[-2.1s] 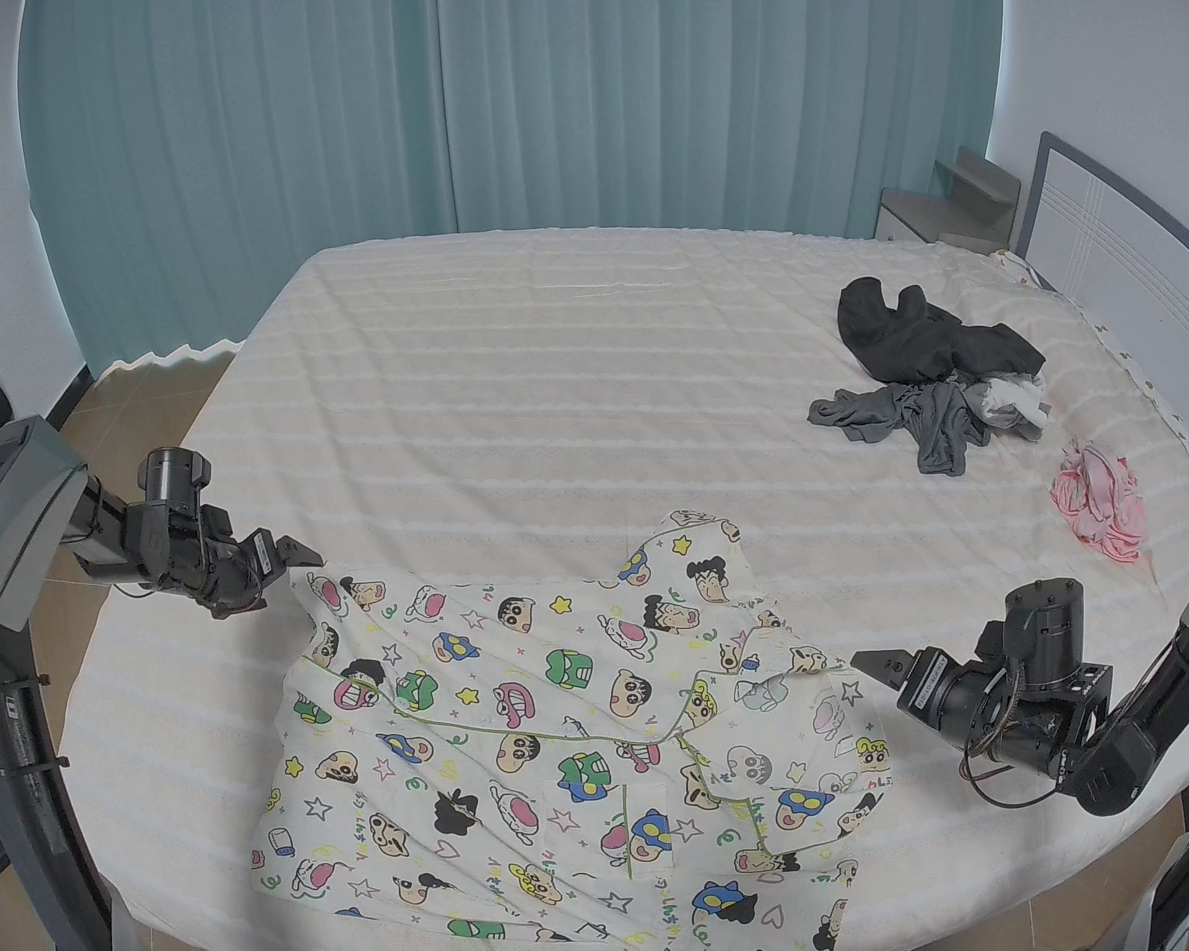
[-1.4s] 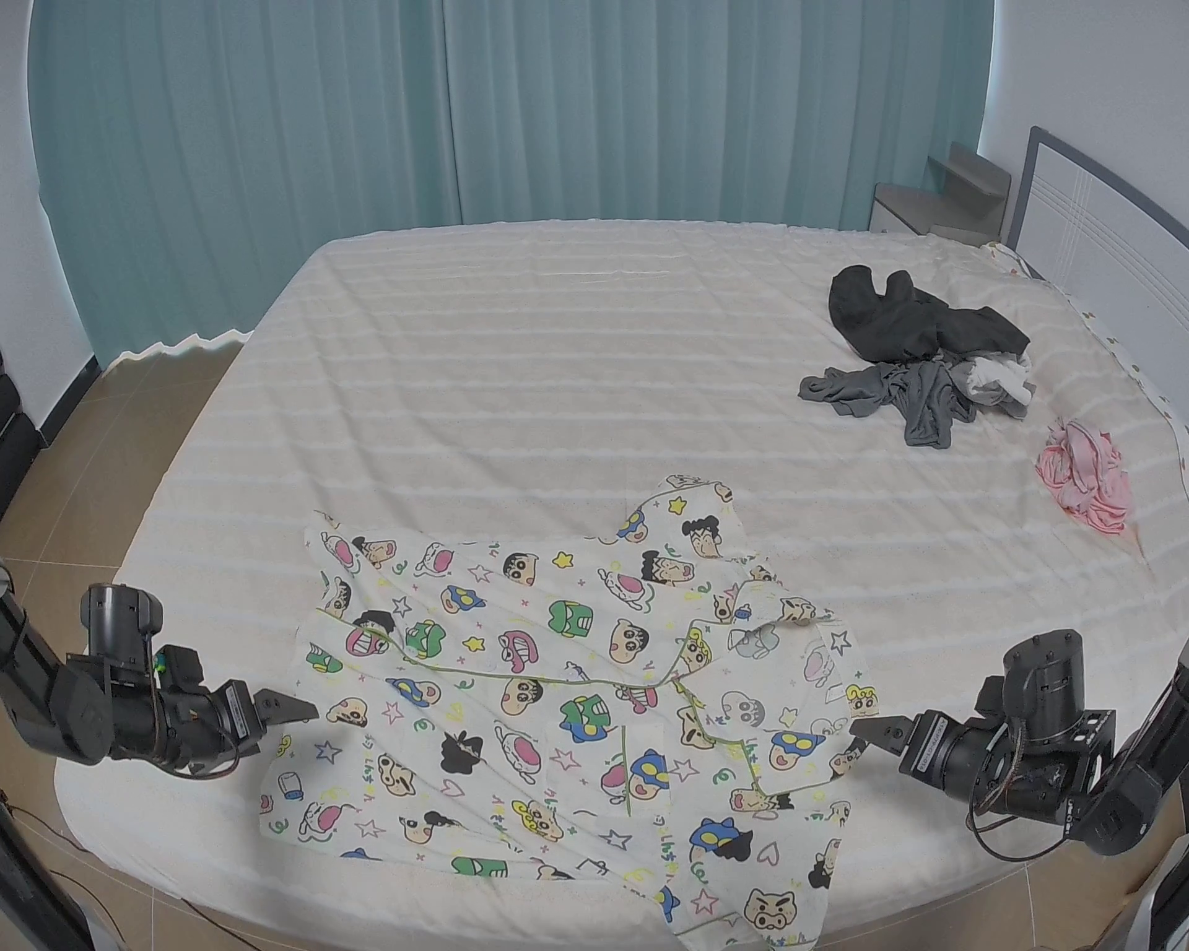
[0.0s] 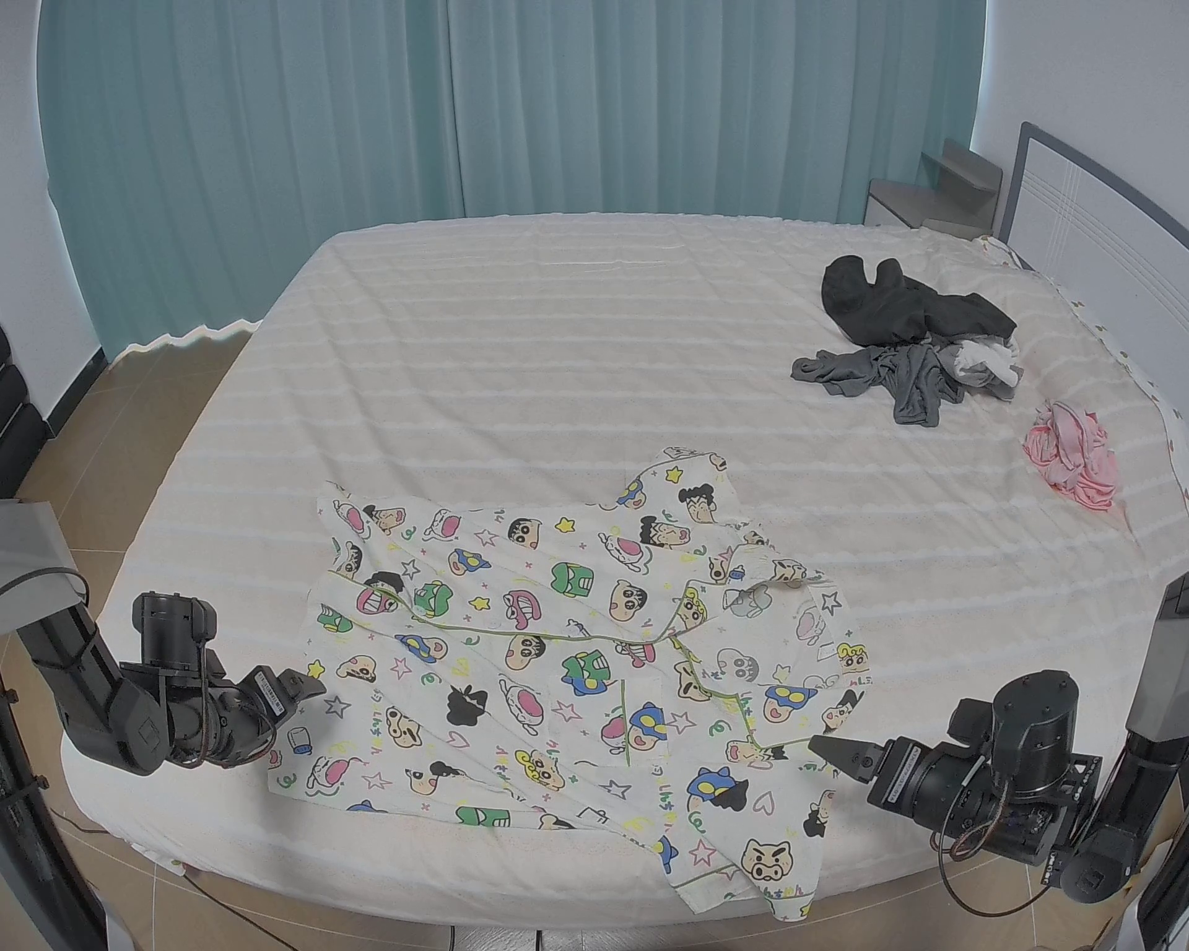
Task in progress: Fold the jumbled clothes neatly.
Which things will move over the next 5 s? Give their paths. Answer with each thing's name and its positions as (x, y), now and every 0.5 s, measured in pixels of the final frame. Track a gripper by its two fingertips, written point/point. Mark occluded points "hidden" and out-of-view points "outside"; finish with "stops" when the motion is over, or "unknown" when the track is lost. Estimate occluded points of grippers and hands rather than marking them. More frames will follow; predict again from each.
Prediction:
robot's left gripper: (264, 735)/(317, 686) (268, 727)/(327, 693) (279, 735)/(334, 700) (300, 735)/(303, 733) (281, 727)/(283, 725) (250, 733)/(252, 732) (222, 747)/(224, 746) (229, 778)/(231, 777) (219, 803)/(266, 789) (241, 822)/(296, 801) (250, 802)/(305, 775)
robot's right gripper: (816, 732)/(877, 759) (817, 726)/(877, 754) (817, 726)/(877, 754) (814, 736)/(875, 763) (813, 745)/(875, 772) (796, 771)/(859, 791) (790, 799)/(859, 803) (783, 816)/(854, 810) (774, 826)/(846, 817) stops

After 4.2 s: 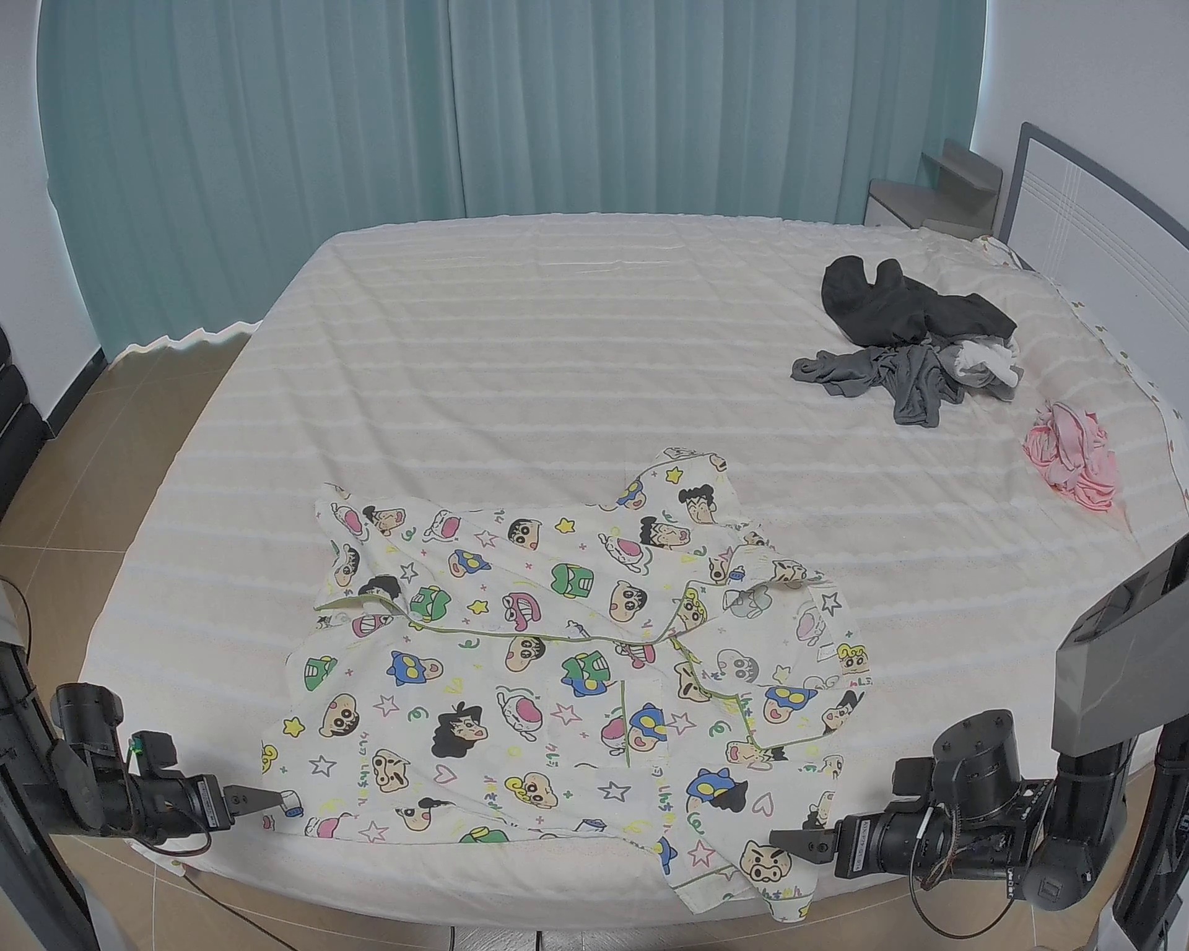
robot's left gripper: (223, 807)/(275, 796) (245, 814)/(299, 791) (261, 806)/(317, 779) (288, 800)/(292, 798) (279, 799)/(281, 798) (279, 808)/(282, 807) (271, 802)/(273, 801) (260, 810)/(262, 809) (254, 797)/(256, 796) (255, 797)/(260, 795) (242, 834)/(288, 796)
robot's right gripper: (773, 826)/(846, 818) (773, 823)/(845, 815) (770, 825)/(842, 817) (767, 828)/(840, 820) (766, 824)/(837, 817) (751, 851)/(820, 838) (761, 859)/(771, 856) (767, 855)/(770, 854) (764, 843)/(767, 842) (764, 828)/(767, 828) (764, 824)/(767, 824)

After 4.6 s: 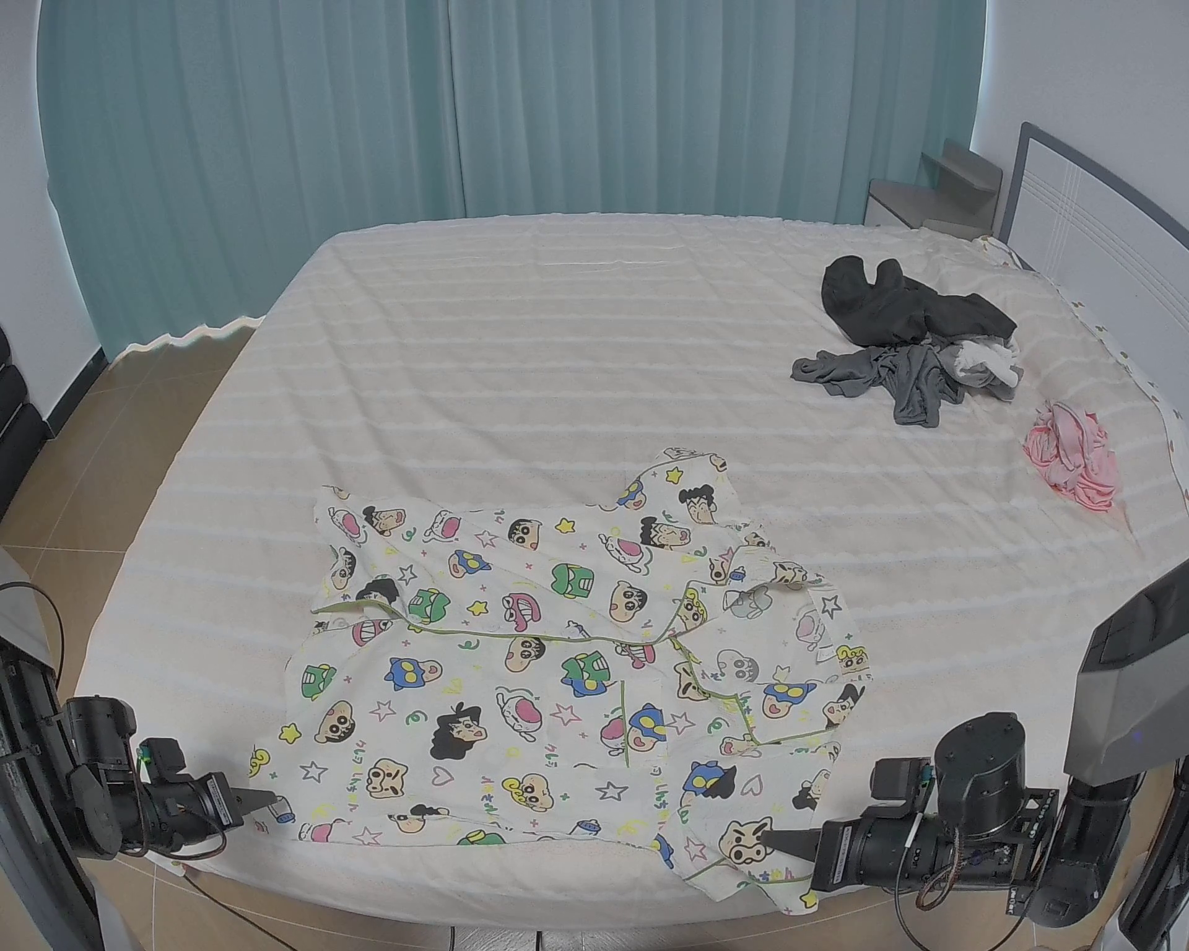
white cartoon-print pajama shirt: (570, 680) (571, 679) (572, 678) (573, 673) (573, 659) (574, 645) (574, 627) (574, 611) stops
robot's left gripper: (251, 804)/(269, 796) (247, 834)/(293, 792) (269, 804)/(284, 792) (275, 806)/(277, 804) (262, 762)/(264, 760) (267, 692)/(269, 689) (276, 616)/(277, 614) (298, 576)/(300, 573) (297, 601)/(323, 553) (247, 603)/(273, 526) (245, 710)/(246, 616)
robot's right gripper: (764, 828)/(767, 827) (764, 824)/(767, 823) (764, 820)/(767, 819) (766, 821)/(769, 821) (778, 804)/(781, 804) (801, 727)/(803, 728) (817, 623)/(819, 625) (818, 588)/(820, 589) (802, 556)/(844, 587) (861, 539)/(905, 588) (793, 608)/(837, 682)

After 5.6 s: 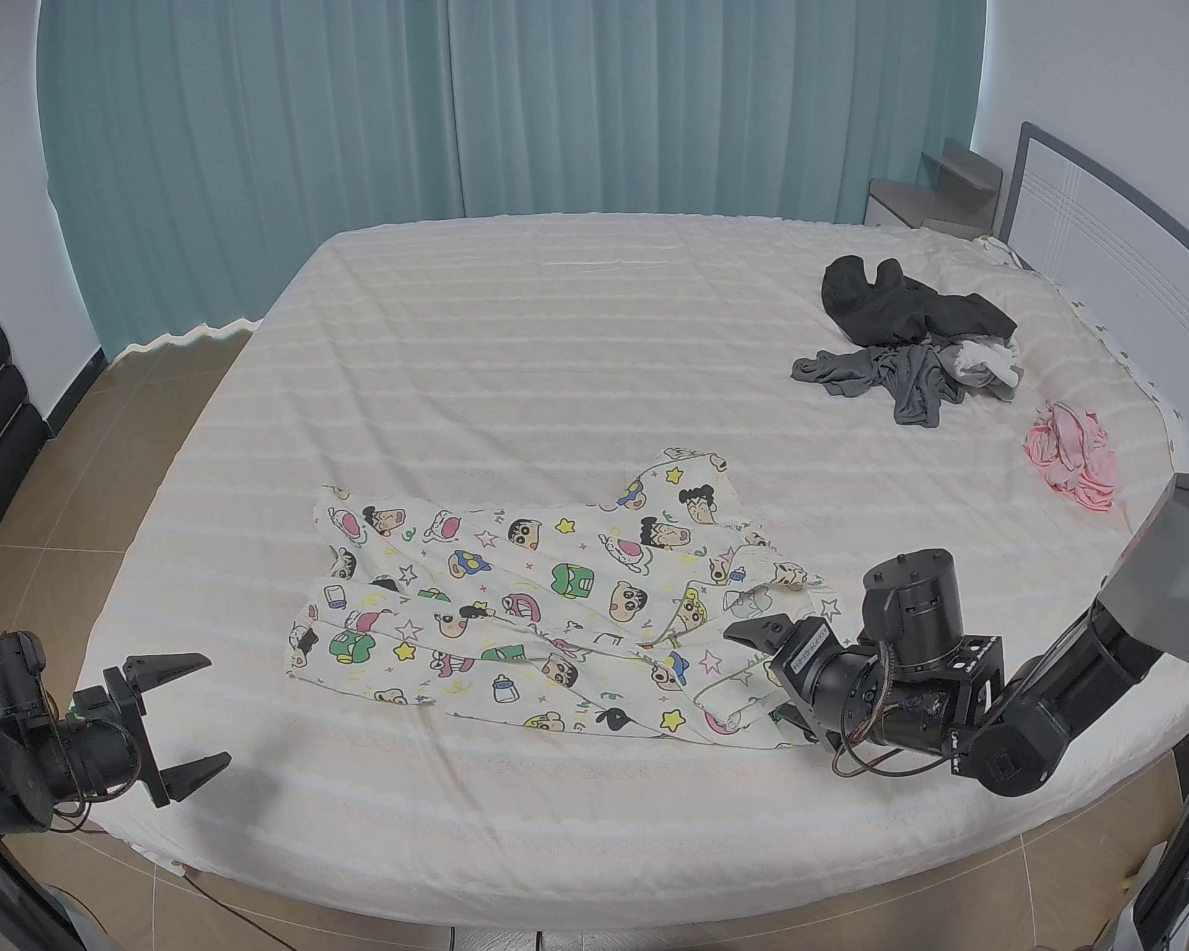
robot's left gripper: (223, 753)/(200, 662) (221, 750)/(198, 660) (223, 746)/(201, 657) (224, 746)/(203, 656) (224, 746)/(203, 656) (225, 746)/(203, 656) (225, 746)/(204, 656) (214, 718)/(198, 630) (271, 681)/(281, 596) (291, 618)/(320, 545) (300, 609)/(333, 547)
robot's right gripper: (730, 622)/(780, 697) (723, 653)/(775, 720) (725, 636)/(778, 701) (735, 649)/(763, 683) (756, 662)/(758, 665) (757, 586)/(759, 589) (758, 535)/(761, 538) (771, 501)/(773, 504) (785, 484)/(788, 487) stops

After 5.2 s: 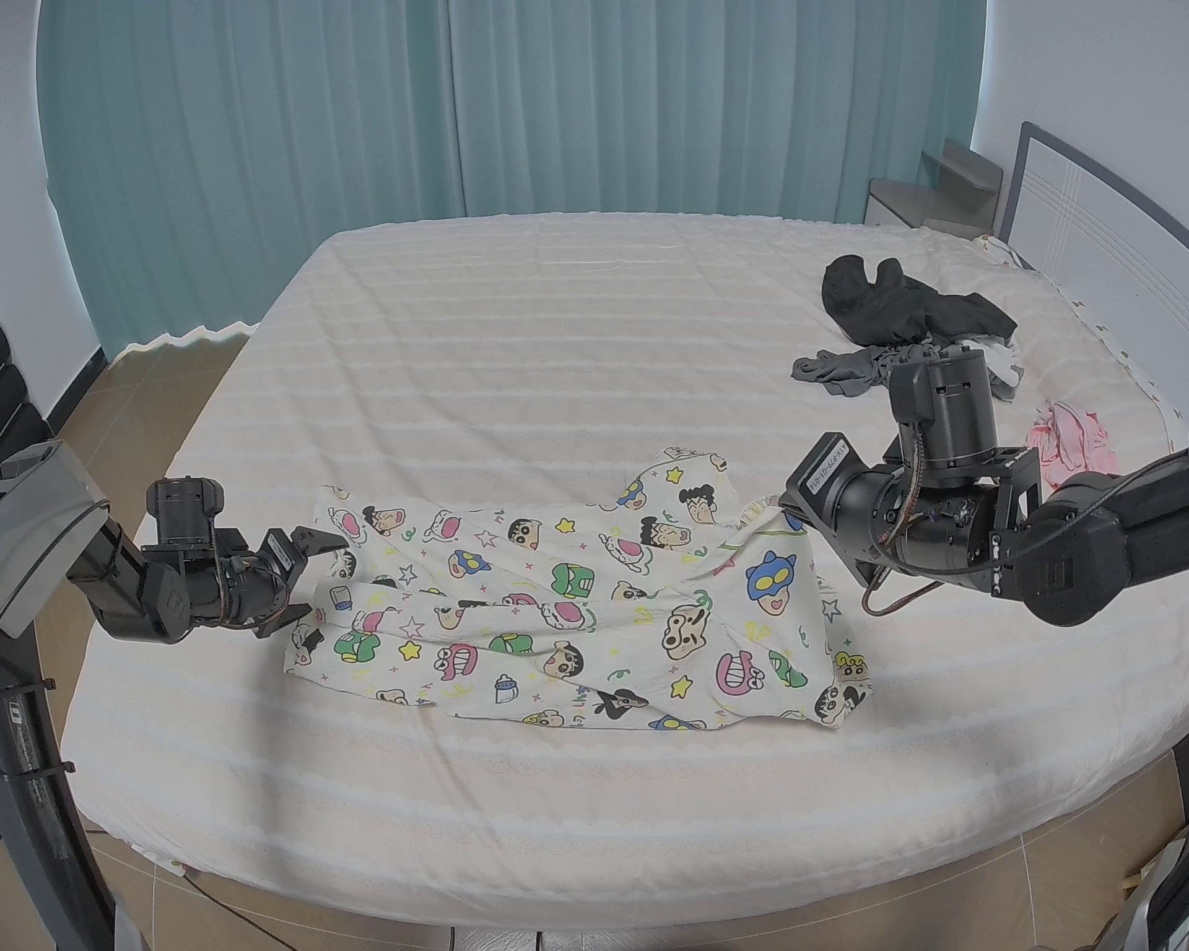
robot's left gripper: (305, 603)/(338, 541) (319, 603)/(348, 548) (328, 586)/(330, 582) (312, 586)/(327, 557) (303, 603)/(335, 541) (323, 605)/(352, 552) (331, 589)/(333, 586) (315, 567)/(317, 564) (287, 553)/(288, 550) (285, 559)/(290, 550) (312, 606)/(348, 551)
robot's right gripper: (783, 489)/(786, 493) (783, 489)/(786, 493) (786, 489)/(789, 493) (790, 488)/(792, 492) (791, 490)/(794, 494) (791, 492)/(794, 496) (797, 490)/(800, 494) (801, 486)/(804, 489) (809, 477)/(812, 481) (809, 485)/(812, 488) (805, 492)/(808, 495)

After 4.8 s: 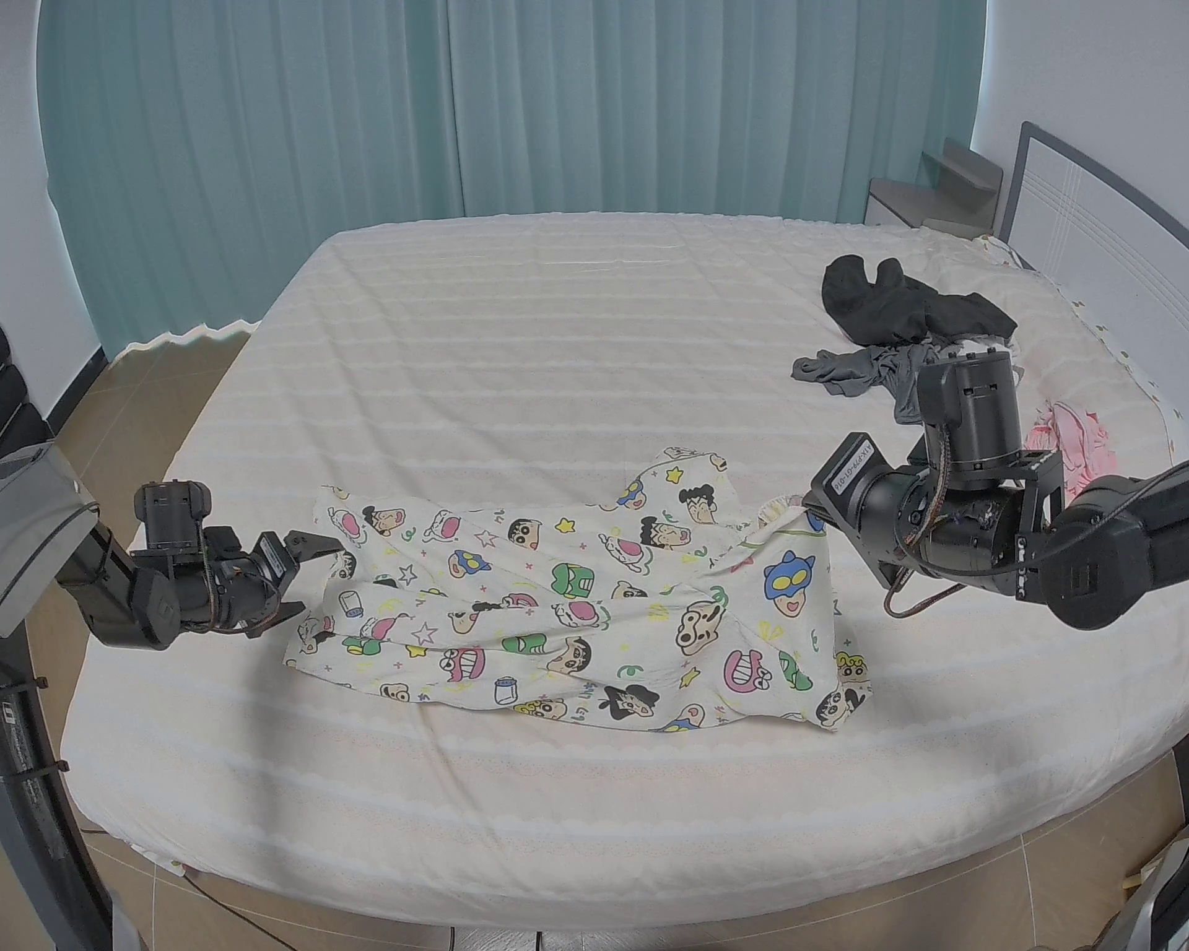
robot's left gripper: (297, 600)/(332, 544) (330, 609)/(368, 555) (347, 595)/(349, 592) (313, 575)/(314, 572) (293, 570)/(295, 567) (267, 584)/(268, 580) (284, 601)/(285, 598) (299, 694)/(347, 647) (326, 687)/(376, 639) (348, 674)/(360, 662) (344, 658)/(346, 656)

